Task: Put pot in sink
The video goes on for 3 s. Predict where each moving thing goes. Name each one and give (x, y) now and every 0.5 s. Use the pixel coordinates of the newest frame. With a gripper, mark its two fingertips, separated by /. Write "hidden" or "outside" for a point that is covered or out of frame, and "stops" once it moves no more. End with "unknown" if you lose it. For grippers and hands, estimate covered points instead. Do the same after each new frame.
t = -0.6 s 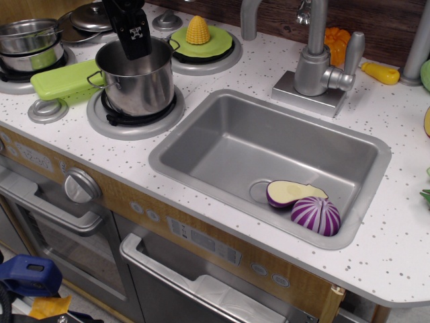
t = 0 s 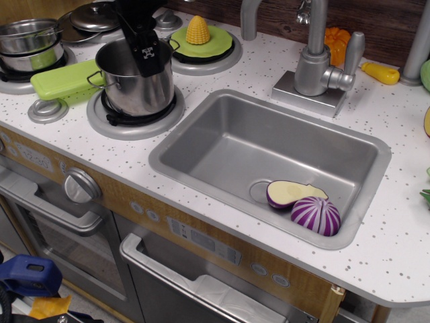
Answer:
tall steel pot: (136, 77) (139, 82) (142, 87) (151, 92) (183, 103) (206, 121) (214, 134)
black robot gripper: (154, 75)/(141, 62) (157, 88)/(146, 77) (160, 102)/(151, 92) (173, 113)/(165, 105) (216, 122)/(207, 116) (242, 137)/(230, 130) (249, 146)/(238, 139)

